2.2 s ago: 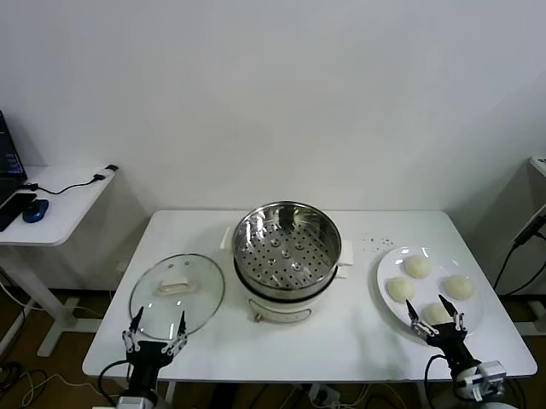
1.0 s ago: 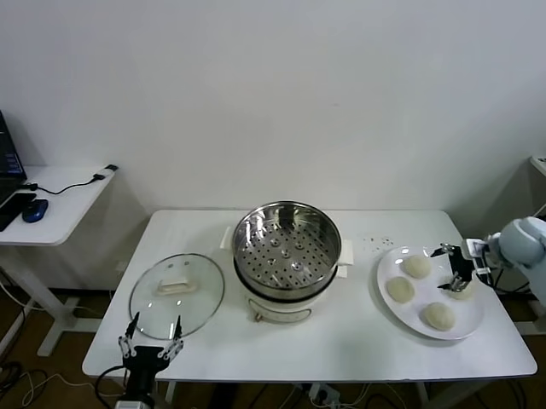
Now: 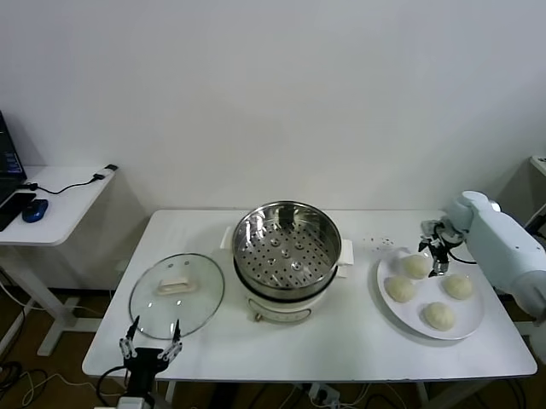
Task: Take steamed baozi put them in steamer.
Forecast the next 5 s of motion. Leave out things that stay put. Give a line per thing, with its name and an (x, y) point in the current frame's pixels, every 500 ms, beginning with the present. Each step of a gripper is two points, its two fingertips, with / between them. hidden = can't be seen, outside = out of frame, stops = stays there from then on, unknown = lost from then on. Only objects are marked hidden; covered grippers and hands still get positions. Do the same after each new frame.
white baozi: (416, 266) (416, 266) (416, 262) (367, 239) (317, 216) (291, 220) (284, 233) stops
robot's left gripper: (137, 317)/(176, 320) (136, 320)/(174, 323) (135, 323)/(173, 325) (133, 323)/(172, 326) (131, 325)/(170, 327) (128, 327)/(168, 329) (127, 328)/(167, 330) (127, 327)/(167, 329) (129, 327)/(169, 329) (127, 330)/(168, 331) (124, 334)/(165, 335)
robot's right gripper: (421, 252)/(429, 278) (418, 256)/(423, 276) (417, 249)/(423, 266) (367, 191)/(382, 205) (295, 196)/(316, 202) (277, 225)/(297, 226) (271, 232)/(298, 232) (281, 208)/(311, 214) (356, 196)/(373, 224) (404, 253)/(412, 282) (405, 274)/(411, 302)

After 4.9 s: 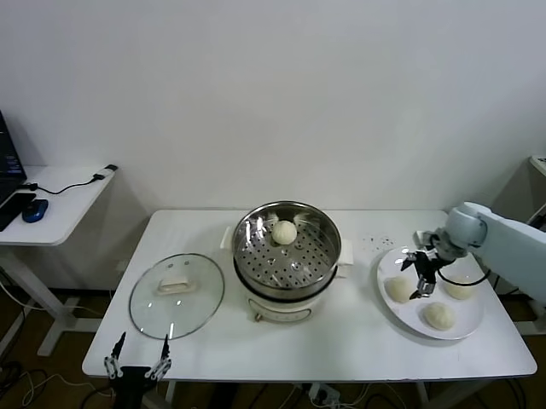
white baozi: (400, 289) (400, 289) (400, 272) (390, 247) (340, 203) (280, 220) (261, 248) (258, 256) stops
robot's right gripper: (406, 273)/(412, 301) (401, 276)/(407, 302) (402, 277)/(405, 295) (391, 226)/(394, 244) (327, 191)/(329, 209) (276, 219)/(278, 236) (262, 244)/(265, 262) (261, 240)/(265, 267) (309, 219)/(317, 246) (387, 241)/(398, 271) (427, 284)/(438, 314)

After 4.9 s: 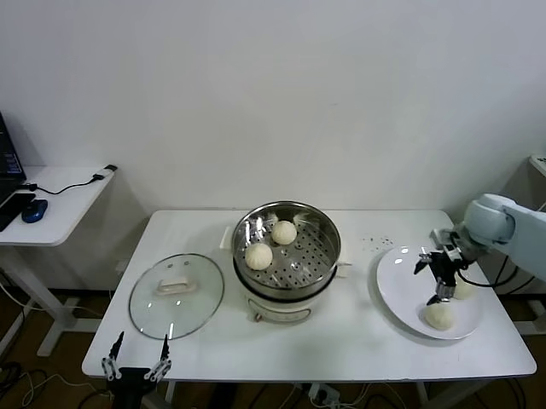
white baozi: (438, 316) (438, 316) (438, 315) (433, 295) (396, 243) (331, 225) (292, 262) (288, 274) stops
robot's right gripper: (422, 278)/(433, 309) (435, 297)/(446, 328) (437, 304)/(446, 327) (434, 294)/(443, 314) (389, 219)/(407, 234) (307, 217)/(329, 222) (282, 262)/(305, 262) (275, 277)/(304, 276) (274, 255)/(308, 257) (328, 206)/(349, 231) (412, 233)/(423, 262)

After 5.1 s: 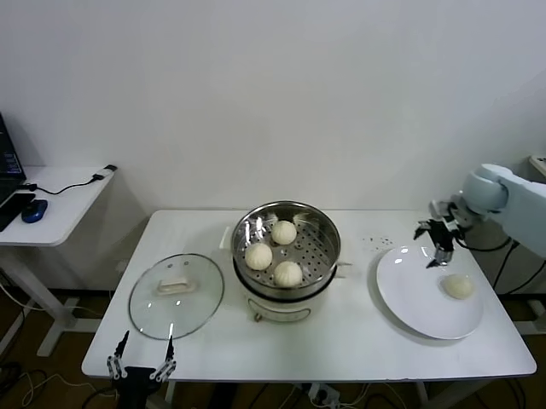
white baozi: (458, 286) (458, 286) (458, 286) (457, 286) (450, 268) (387, 218) (333, 210) (311, 232) (308, 249) stops
robot's left gripper: (127, 332)/(169, 335) (130, 332)/(171, 336) (131, 333)/(172, 338) (134, 332)/(174, 337) (136, 332)/(176, 337) (137, 335)/(177, 339) (142, 339)/(182, 344) (138, 342)/(178, 346) (137, 343)/(176, 347) (136, 342)/(176, 346) (131, 340)/(172, 344)
robot's right gripper: (423, 242)/(433, 271) (453, 263)/(462, 292) (459, 271)/(467, 299) (459, 277)/(464, 297) (447, 258)/(451, 275) (383, 203)/(385, 221) (332, 204)/(335, 222) (311, 226)/(314, 244) (310, 242)/(314, 264) (310, 236)/(314, 262) (314, 210)/(316, 239)

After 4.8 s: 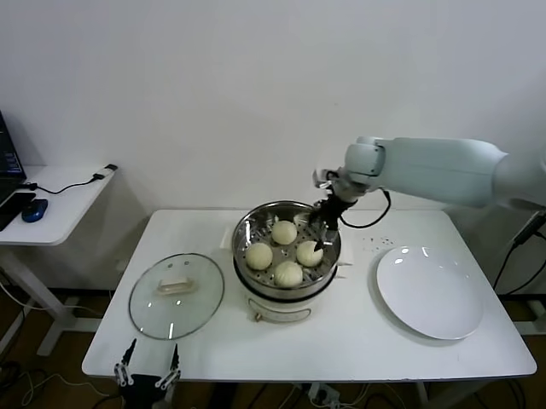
glass lid with white handle: (177, 297) (177, 297) (177, 297) (177, 297) (177, 297) (177, 296) (176, 295) (176, 294) (176, 292) (164, 285) (142, 273)
robot's left gripper: (135, 340)/(175, 345) (128, 335)/(169, 339) (120, 324)/(163, 328) (115, 308)/(154, 321) (127, 295)/(148, 316) (155, 280)/(168, 301) (164, 269)/(174, 288) (162, 259)/(171, 277) (167, 262)/(171, 269) (159, 258)/(160, 260) (128, 246)/(129, 248)
robot's right gripper: (313, 222)/(317, 250) (321, 195)/(315, 224) (335, 199)/(316, 221) (392, 209)/(364, 220) (440, 246)/(409, 250) (442, 260)/(410, 263) (436, 261)/(405, 264) (438, 261)/(406, 264) (436, 264)/(405, 267) (442, 261)/(410, 264) (443, 258)/(412, 261)

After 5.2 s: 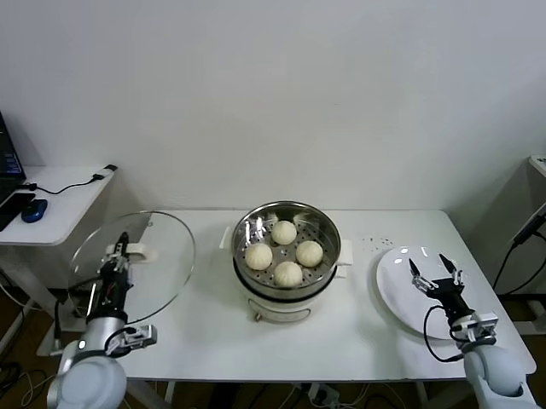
glass lid with white handle: (132, 268) (185, 251) (238, 234) (255, 238) (272, 242) (286, 245) stops
robot's left gripper: (123, 236)/(124, 238) (159, 211)/(160, 213) (228, 199)/(229, 202) (273, 201)/(273, 203) (281, 210)/(282, 212) (281, 213)/(281, 215) (281, 214)/(281, 219) (272, 210)/(274, 230) (244, 216)/(254, 242) (169, 231)/(199, 251) (133, 268)/(172, 274)
robot's right gripper: (442, 255)/(411, 259) (434, 250)/(404, 255) (431, 249)/(401, 254) (433, 253)/(404, 258) (435, 254)/(405, 258) (434, 254)/(404, 259) (434, 253)/(404, 258) (436, 253)/(406, 257) (439, 250)/(408, 254) (438, 252)/(407, 256) (435, 254)/(405, 258)

